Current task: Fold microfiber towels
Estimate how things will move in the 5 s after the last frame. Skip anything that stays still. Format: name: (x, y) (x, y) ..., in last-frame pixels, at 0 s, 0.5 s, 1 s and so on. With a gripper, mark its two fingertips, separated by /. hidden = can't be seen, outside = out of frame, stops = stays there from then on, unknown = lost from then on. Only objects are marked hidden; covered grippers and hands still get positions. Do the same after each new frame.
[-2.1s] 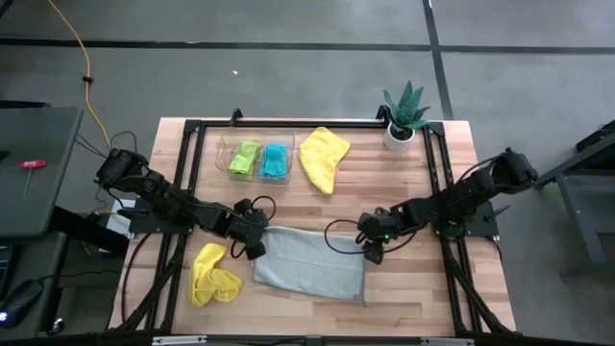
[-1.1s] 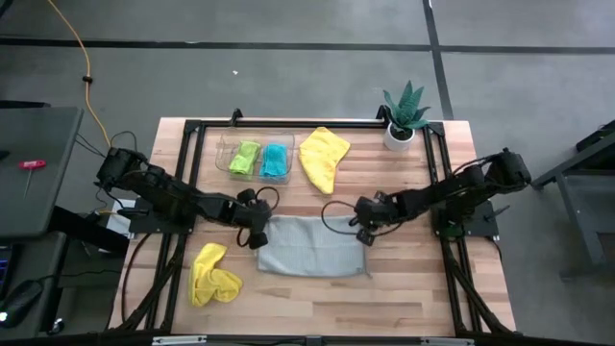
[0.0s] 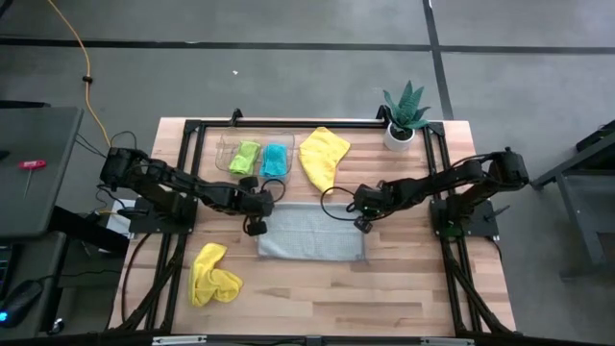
robot's left gripper: (264, 206)/(264, 206) (261, 201)/(262, 205) (254, 198)/(255, 207) (255, 193)/(256, 202) (267, 197)/(268, 206) (265, 195)/(266, 204) (266, 198)/(266, 207) (265, 196)/(266, 204) (259, 196)/(265, 201) (259, 200)/(266, 203) (264, 201)/(271, 203)

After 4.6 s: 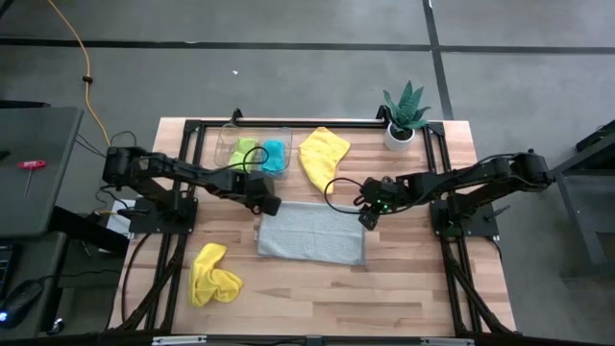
robot's left gripper: (259, 201)/(267, 204) (264, 201)/(270, 202) (267, 201)/(267, 201) (267, 201)/(267, 201) (267, 201)/(267, 201) (267, 200)/(267, 201) (267, 200)/(267, 200) (270, 194)/(270, 194) (265, 203)/(265, 204) (262, 210)/(262, 210) (260, 219)/(261, 219)
robot's right gripper: (360, 210)/(365, 202) (360, 210)/(365, 202) (367, 215)/(375, 211) (360, 206)/(368, 206) (361, 209)/(367, 211) (359, 211)/(364, 212) (362, 211)/(362, 211) (359, 206)/(359, 206) (360, 218)/(360, 218) (365, 230)/(365, 230) (363, 240)/(363, 240)

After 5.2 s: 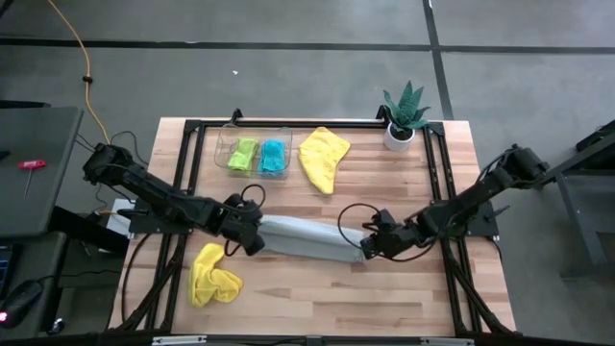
robot's left gripper: (260, 223)/(260, 223) (259, 226)/(259, 226) (258, 237)/(258, 237) (256, 239)/(258, 243) (258, 223)/(260, 233) (269, 230)/(271, 238) (265, 247)/(266, 250) (258, 233)/(258, 235) (246, 235)/(246, 235) (253, 242)/(253, 242) (254, 243)/(254, 243)
robot's right gripper: (364, 245)/(364, 245) (361, 255)/(361, 255) (361, 254)/(361, 254) (360, 259)/(365, 256) (362, 240)/(370, 235) (358, 231)/(365, 226) (358, 231)/(365, 225) (359, 235)/(366, 229) (360, 236)/(366, 230) (358, 257)/(367, 254) (352, 250)/(362, 250)

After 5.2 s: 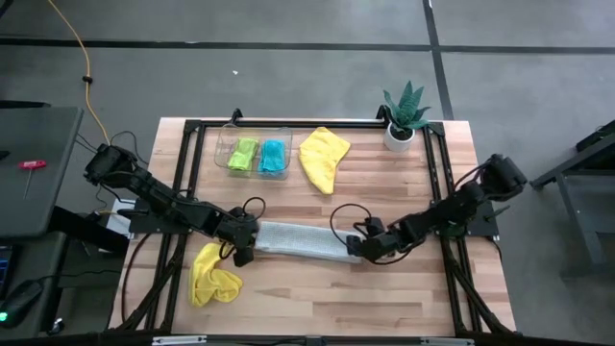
light gray microfiber towel: (309, 241) (315, 239) (328, 237) (325, 238) (318, 238) (309, 238) (305, 238) stops
robot's left gripper: (254, 243)/(254, 243) (254, 244)/(254, 244) (260, 246)/(260, 246) (258, 245)/(258, 245) (259, 241)/(259, 241) (272, 239)/(272, 239) (274, 240)/(274, 240) (274, 240)/(274, 240) (274, 240)/(274, 240) (265, 236)/(265, 236) (282, 230)/(282, 230)
robot's right gripper: (351, 252)/(361, 253) (354, 245)/(360, 246) (373, 236)/(373, 236) (368, 240)/(368, 240) (351, 237)/(351, 237) (327, 237)/(327, 237) (310, 236)/(310, 236) (297, 235)/(298, 235) (286, 233)/(292, 231) (312, 229)/(319, 222) (321, 232)/(322, 231)

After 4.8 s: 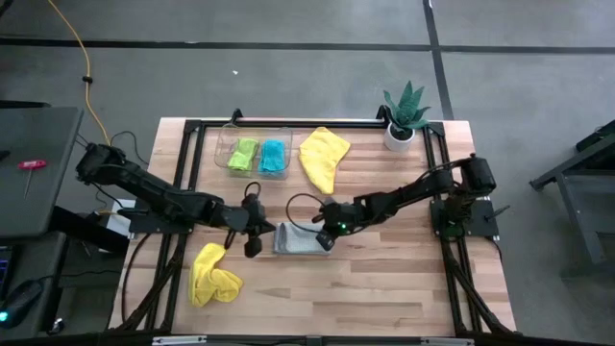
light gray microfiber towel: (303, 238) (302, 238) (300, 238) (297, 238) (295, 238) (294, 237) (285, 237) (282, 235) (283, 231) (288, 233) (288, 234)
robot's left gripper: (275, 229)/(275, 229) (291, 234)/(291, 234) (276, 237)/(276, 237) (270, 224)/(270, 224) (256, 233)/(256, 233) (253, 215)/(253, 215) (253, 214)/(253, 214) (253, 217)/(253, 217) (255, 201)/(256, 203) (273, 194)/(275, 205) (295, 205)/(294, 216)
robot's right gripper: (321, 232)/(322, 232) (321, 231)/(321, 231) (323, 231)/(323, 231) (333, 226)/(333, 226) (352, 240)/(356, 235) (324, 233)/(332, 233) (302, 242)/(311, 243) (302, 233)/(309, 233) (306, 225)/(306, 225) stops

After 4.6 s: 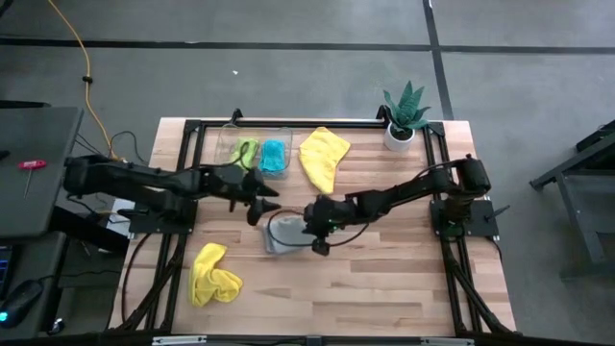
light gray microfiber towel: (289, 234) (287, 234) (286, 234) (284, 233) (282, 232) (281, 232) (271, 218) (263, 185) (261, 146) (276, 128) (280, 134)
robot's left gripper: (279, 195)/(280, 206) (296, 208)/(295, 218) (295, 216)/(291, 226) (290, 229)/(285, 239) (283, 223)/(283, 233) (283, 229)/(282, 233) (275, 228)/(275, 228) (264, 153)/(264, 153) (263, 132)/(263, 132) (277, 127)/(277, 127) (281, 127)/(281, 127)
robot's right gripper: (304, 231)/(304, 231) (303, 228)/(303, 228) (300, 227)/(300, 227) (296, 224)/(296, 224) (296, 222)/(296, 222) (296, 221)/(296, 221) (305, 214)/(307, 208) (325, 191)/(331, 179) (327, 186)/(334, 174) stops

